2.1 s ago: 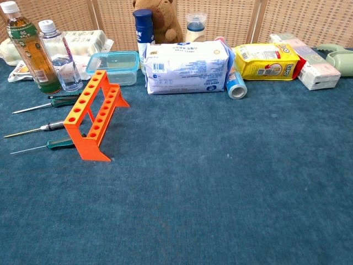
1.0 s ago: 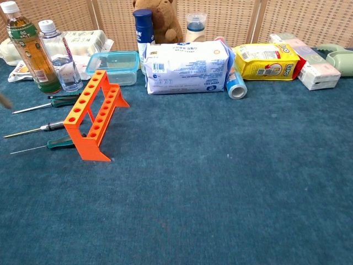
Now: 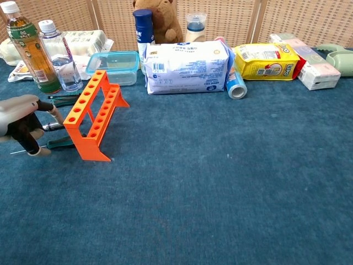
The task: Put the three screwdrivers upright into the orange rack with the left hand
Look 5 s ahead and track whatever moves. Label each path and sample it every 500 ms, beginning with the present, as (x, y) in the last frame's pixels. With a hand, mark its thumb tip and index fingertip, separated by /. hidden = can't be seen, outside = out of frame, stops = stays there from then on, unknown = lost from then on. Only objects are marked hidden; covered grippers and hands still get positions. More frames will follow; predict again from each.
green and black handled thin screwdriver: (54, 144) (54, 144) (54, 144) (55, 143) (53, 140) (36, 133) (15, 111) (9, 78) (9, 67) (8, 68) (15, 65)
left five-fingered robot hand: (50, 152)/(63, 124) (68, 151)/(77, 126) (71, 151)/(81, 130) (72, 150)/(83, 135) (65, 144)/(76, 132) (43, 136)/(55, 123) (15, 112)/(32, 100) (0, 74)/(15, 60) (0, 60)/(6, 40) (0, 55)/(0, 33) (0, 51)/(5, 28)

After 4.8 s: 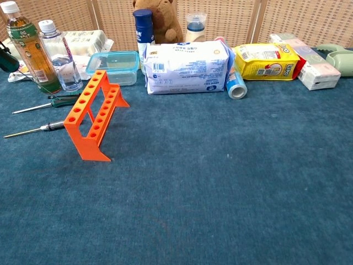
green and black handled thin screwdriver: (9, 63) (23, 66) (29, 67) (33, 69) (38, 75) (48, 87) (56, 97) (60, 104) (61, 108) (65, 103) (65, 103)
left five-fingered robot hand: (0, 50)/(0, 26) (0, 52)/(13, 29) (2, 52)/(24, 34) (10, 59)/(32, 42) (17, 65)/(37, 49) (31, 75)/(50, 61) (41, 85)/(59, 71) (46, 92)/(63, 78) (45, 94)/(64, 79) (34, 91)/(56, 56) (0, 55)/(13, 20)

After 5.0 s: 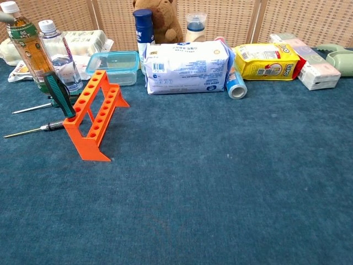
green and black handled thin screwdriver: (65, 103) (65, 103) (65, 103) (65, 103) (65, 103) (65, 103) (65, 103) (62, 105) (62, 109) stops
left five-fingered robot hand: (0, 55)/(13, 20) outside (14, 89)/(28, 54) (26, 104)/(53, 65) (28, 112)/(62, 70) (22, 106)/(55, 65) (24, 113)/(57, 71) (21, 121)/(57, 80) (10, 110)/(47, 68) outside (19, 118)/(26, 97)

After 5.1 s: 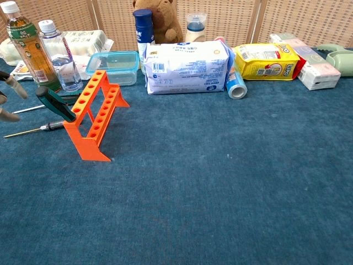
black and clear handled screwdriver with brass-colored shaft: (46, 128) (46, 128) (46, 128) (46, 128) (46, 128) (47, 127) (49, 126) (46, 115) (41, 86) (34, 68) (29, 58)
left five-fingered robot hand: (19, 118)/(26, 97) (38, 120)/(42, 104) (54, 127)/(55, 108) (62, 128)/(65, 111) (64, 126)/(71, 114) (66, 127)/(73, 116) (67, 128)/(74, 117) (56, 114)/(62, 101) (35, 82)/(41, 70) (19, 59)/(29, 48) (7, 46)/(20, 33)

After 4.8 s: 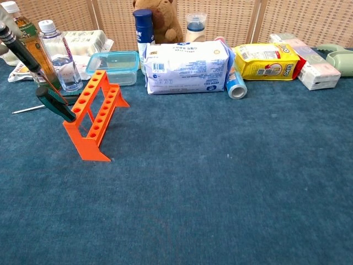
black and clear handled screwdriver with brass-colored shaft: (29, 60) (30, 56) (31, 56) (32, 60) (30, 63) (31, 63) (33, 62) (34, 63) (35, 65) (36, 68) (46, 75)
left five-fingered robot hand: (8, 49)/(21, 36) (6, 43)/(19, 28) (5, 41)/(19, 26) (6, 47)/(21, 32) (5, 50)/(19, 35) (7, 51)/(21, 37) (9, 50)/(24, 35) (12, 52)/(26, 37) (11, 54)/(26, 40) (14, 56)/(27, 42) (27, 65)/(39, 52)

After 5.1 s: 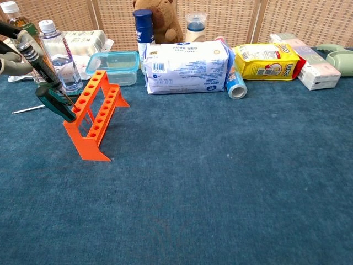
black and clear handled screwdriver with brass-colored shaft: (49, 78) (56, 85) (57, 87) (61, 90) (64, 94) (65, 92) (76, 98) stops
left five-fingered robot hand: (32, 67)/(44, 56) (40, 75)/(50, 64) (40, 78)/(52, 67) (45, 81)/(57, 71) (50, 86)/(62, 78) (54, 84)/(65, 75) (56, 86)/(64, 77) (44, 61)/(54, 51) (54, 68)/(74, 39) (58, 69)/(79, 36) (70, 81)/(89, 50)

